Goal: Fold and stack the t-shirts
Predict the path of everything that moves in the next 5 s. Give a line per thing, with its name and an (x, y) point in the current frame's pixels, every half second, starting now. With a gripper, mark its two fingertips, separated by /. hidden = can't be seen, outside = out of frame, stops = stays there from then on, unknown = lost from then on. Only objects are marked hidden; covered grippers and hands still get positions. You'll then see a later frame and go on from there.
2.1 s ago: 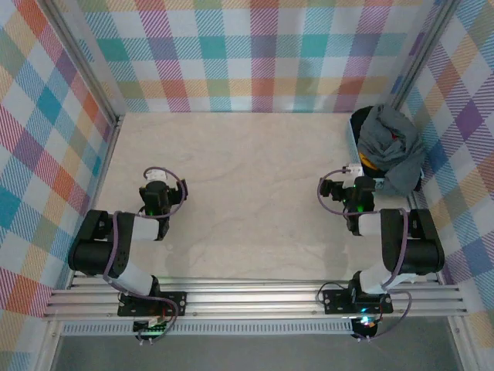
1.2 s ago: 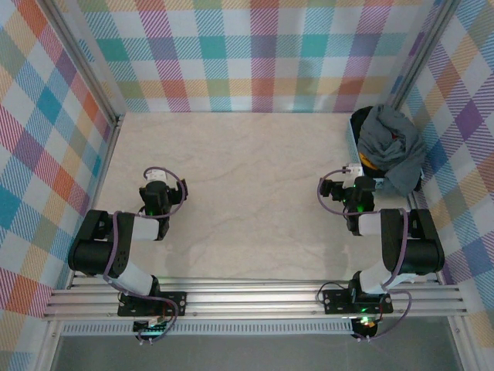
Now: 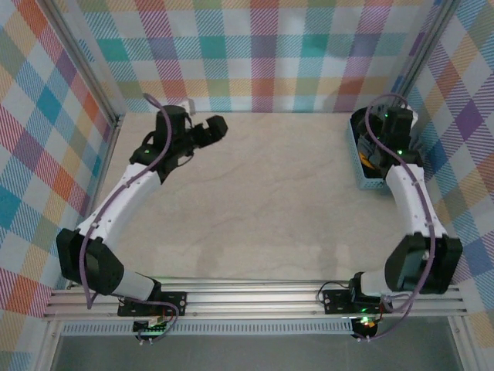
gray t-shirt: (393, 147) (393, 147) (380, 133) (368, 120) (312, 133) (270, 168) (283, 192) (280, 190) (275, 182) (270, 175) (252, 158)
robot's left gripper: (200, 133)/(223, 124) (225, 144)/(244, 137) (226, 145)/(243, 138) (225, 147)/(242, 140) (206, 146)/(226, 135) (193, 157)/(211, 147) (225, 216)/(242, 214) (226, 230)/(240, 227) (233, 214)/(233, 214) (206, 146)/(206, 146) (169, 118)/(169, 118)
robot's right gripper: (370, 122)/(391, 138) (390, 141)/(399, 161) (389, 145)/(389, 145) (373, 113)/(373, 114) (318, 62)/(318, 62) (296, 152)/(306, 157) (322, 191)/(337, 199) (330, 215)/(340, 223) (330, 210)/(330, 210) (338, 143)/(338, 143) (345, 112)/(345, 112)

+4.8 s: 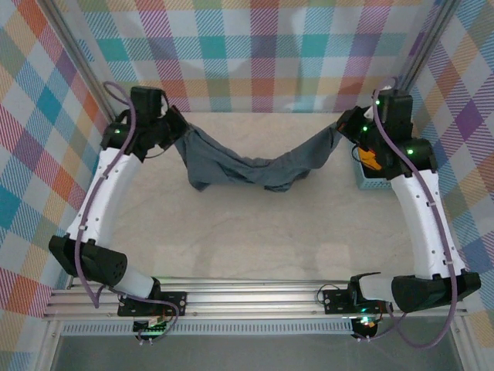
gray t-shirt: (255, 162) (249, 151) (245, 147) (262, 133) (262, 133) (228, 156) (224, 171) (218, 183) (216, 186) (216, 186) (225, 185)
robot's left gripper: (183, 125)/(183, 125) (152, 110)/(152, 110) (144, 89)/(144, 89) (171, 72)/(171, 72) (178, 45)/(178, 45) (205, 69)/(205, 68) (195, 80)/(195, 80) (164, 126)/(179, 109) (211, 215)/(219, 209) (201, 216)/(201, 216) (201, 200)/(201, 199)
robot's right gripper: (342, 119)/(343, 119) (354, 98)/(354, 98) (361, 68)/(361, 68) (363, 58)/(363, 58) (320, 103)/(321, 103) (217, 171)/(217, 171) (188, 198)/(188, 198) (210, 195)/(226, 195) (265, 169)/(278, 170) (275, 181)/(276, 181) (290, 208)/(290, 208)

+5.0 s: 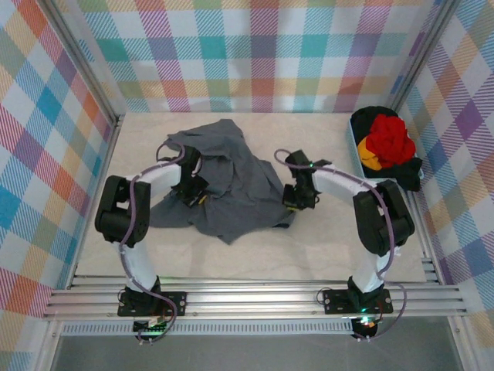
gray t-shirt: (225, 185) (205, 176) (205, 176) (205, 176) (208, 176) (221, 175) (233, 174) (238, 177) (242, 179) stops
robot's left gripper: (201, 200)/(201, 200) (185, 161)/(185, 160) (187, 199)/(194, 193) (192, 242)/(201, 230) (203, 225)/(203, 225) (193, 197)/(193, 197) (177, 179)/(177, 179) (165, 166)/(165, 166) (182, 158)/(182, 158) (189, 202)/(197, 194) (206, 208)/(212, 200)
robot's right gripper: (290, 207)/(290, 207) (213, 215)/(220, 215) (277, 163)/(284, 167) (262, 157)/(269, 161) (261, 153)/(261, 153) (287, 150)/(287, 150) (307, 156)/(308, 156) (325, 153)/(326, 153) (321, 160)/(321, 160) (312, 174)/(322, 179) (255, 227)/(268, 229)

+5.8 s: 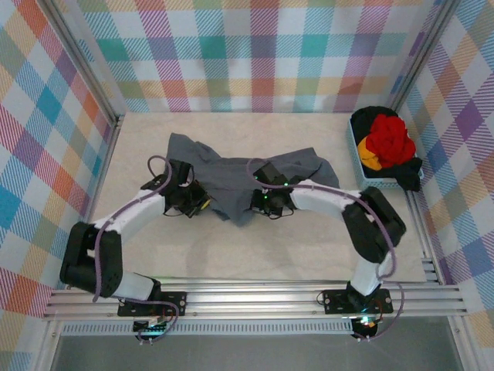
robot's left gripper: (208, 202)/(208, 202) (201, 210)/(201, 210) (208, 225)/(208, 224) (208, 224)/(217, 218) (223, 247)/(233, 241) (224, 236)/(224, 236) (193, 223)/(194, 222) (223, 246)/(233, 240) (226, 247)/(229, 245) (218, 220)/(218, 220) (175, 214)/(175, 214)
robot's right gripper: (255, 210)/(255, 210) (274, 208)/(274, 208) (283, 218)/(283, 218) (280, 206)/(289, 209) (288, 209)/(300, 213) (294, 212)/(305, 216) (330, 197)/(340, 204) (329, 195)/(338, 203) (326, 199)/(335, 206) (324, 197)/(333, 204) (330, 189)/(340, 196)

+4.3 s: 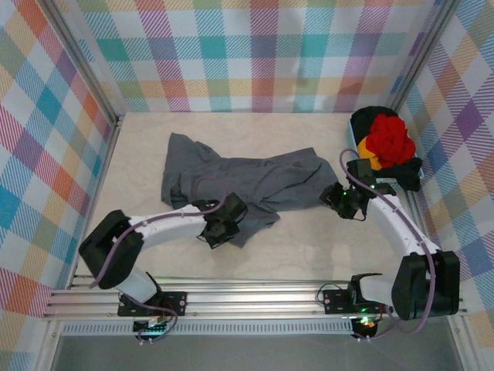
gray t-shirt: (243, 186) (243, 186) (243, 186) (243, 186) (243, 186) (242, 185) (240, 185) (233, 191) stops
robot's left gripper: (226, 236)/(226, 236) (188, 213)/(188, 213) (199, 230)/(207, 224) (228, 244)/(238, 239) (242, 237)/(242, 237) (211, 217)/(211, 217) (161, 204)/(161, 204) (161, 204)/(161, 204) (162, 204)/(162, 204) (165, 203)/(165, 203) (168, 200)/(168, 200)
robot's right gripper: (323, 199)/(332, 207) (328, 191)/(338, 199) (330, 189)/(340, 197) (329, 193)/(338, 200) (328, 193)/(338, 201) (336, 186)/(346, 194) (338, 184)/(347, 192) (323, 204)/(328, 211) (321, 213)/(324, 222) (318, 213)/(319, 223) (319, 215)/(319, 215)

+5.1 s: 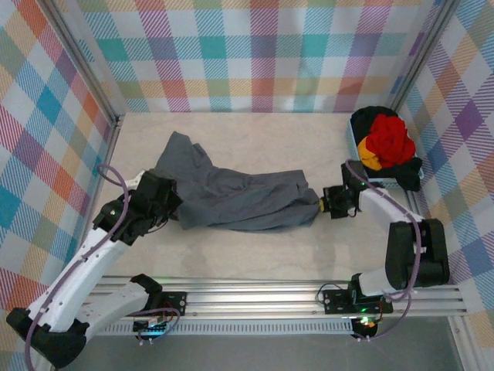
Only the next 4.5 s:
gray t-shirt: (230, 193) (235, 173) (230, 159) (236, 159) (246, 134) (252, 107) (252, 127) (253, 167) (253, 168) (255, 171)
robot's left gripper: (170, 197)/(170, 197) (161, 132)/(161, 131) (133, 95)/(133, 95) (130, 84)/(130, 84) (160, 78)/(160, 78) (102, 5)/(102, 4) (180, 203)/(180, 203) (176, 204)/(176, 204) (167, 208)/(167, 208) (167, 221)/(168, 221)
robot's right gripper: (322, 206)/(322, 206) (338, 124)/(339, 124) (346, 116)/(346, 117) (349, 112)/(349, 113) (331, 86)/(331, 86) (377, 21)/(377, 21) (317, 194)/(317, 195) (323, 200)/(323, 200) (334, 208)/(334, 208) (338, 217)/(338, 217)

